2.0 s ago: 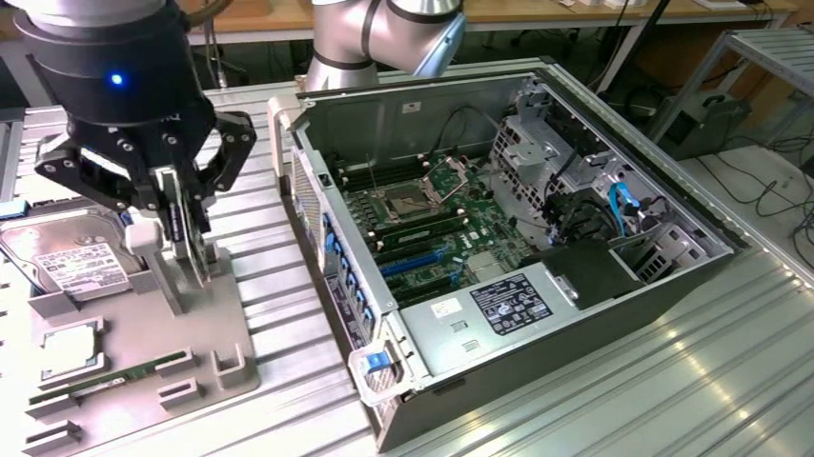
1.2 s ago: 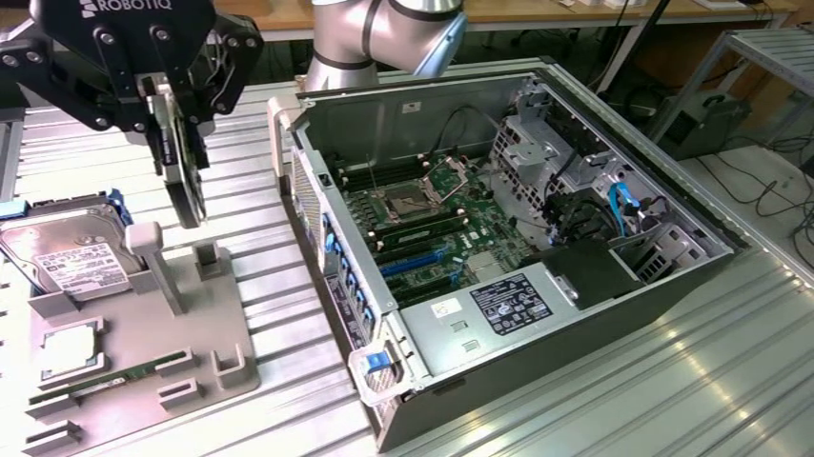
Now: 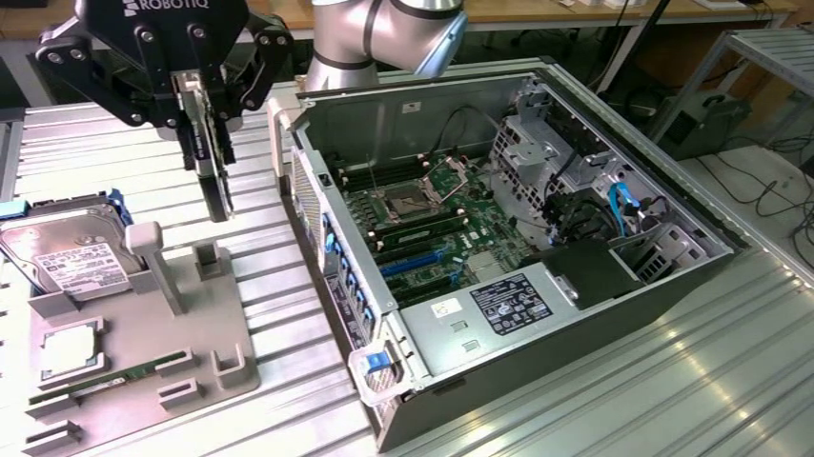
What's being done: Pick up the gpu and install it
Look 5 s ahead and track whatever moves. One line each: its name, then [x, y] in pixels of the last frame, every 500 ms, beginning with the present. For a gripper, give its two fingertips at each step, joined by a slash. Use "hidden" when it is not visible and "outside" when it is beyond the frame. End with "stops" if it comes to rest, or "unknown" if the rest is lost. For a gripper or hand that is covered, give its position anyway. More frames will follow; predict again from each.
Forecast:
graphics card with black fan: [206, 152] [220, 151] [233, 149] [247, 147] [261, 145] [275, 143] [285, 141] [298, 139] [311, 138] [322, 136] [333, 134]
gripper: [226, 158]/[200, 162] [234, 156]/[209, 161] [245, 154]/[220, 159] [256, 152]/[231, 157] [271, 150]/[246, 154] [285, 147]/[261, 152] [294, 146]/[270, 150] [305, 144]/[282, 148] [316, 142]/[293, 146] [325, 141]/[303, 145] [337, 139]/[316, 142]

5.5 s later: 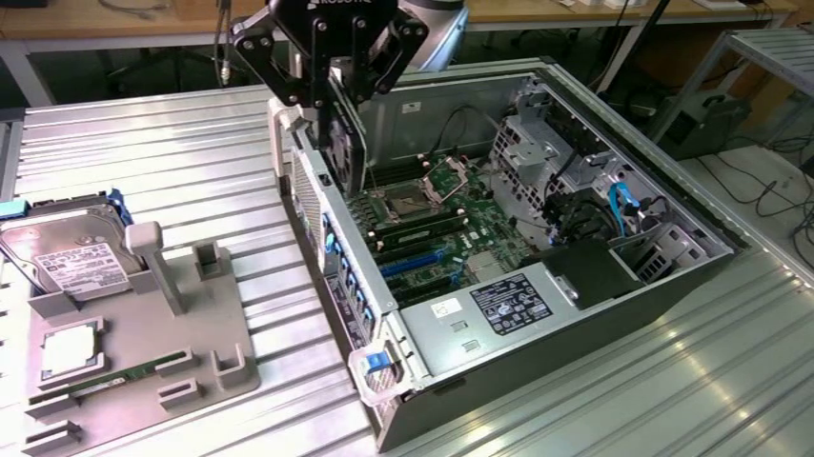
graphics card with black fan: [345, 132] [357, 129] [367, 127] [378, 126] [389, 124] [398, 122] [407, 121] [417, 118] [428, 116] [438, 115] [447, 113]
gripper: [347, 137]/[326, 141] [357, 136]/[336, 139] [369, 133]/[349, 137] [377, 132]/[357, 136] [385, 131]/[365, 134] [397, 129]/[378, 132] [405, 127]/[387, 131] [417, 126]/[398, 129] [425, 124]/[407, 127] [434, 123]/[417, 126] [443, 121]/[426, 125]

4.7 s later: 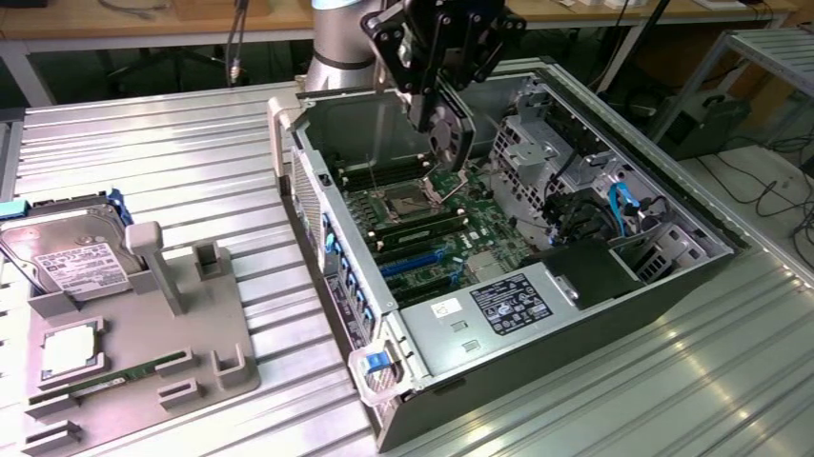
graphics card with black fan: [441, 114] [452, 112] [462, 110] [471, 109] [481, 107] [491, 105] stops
gripper: [438, 122]/[420, 125] [447, 121]/[430, 124] [458, 119]/[441, 122] [469, 117]/[453, 120] [480, 115]/[464, 118] [489, 114]/[473, 117] stops

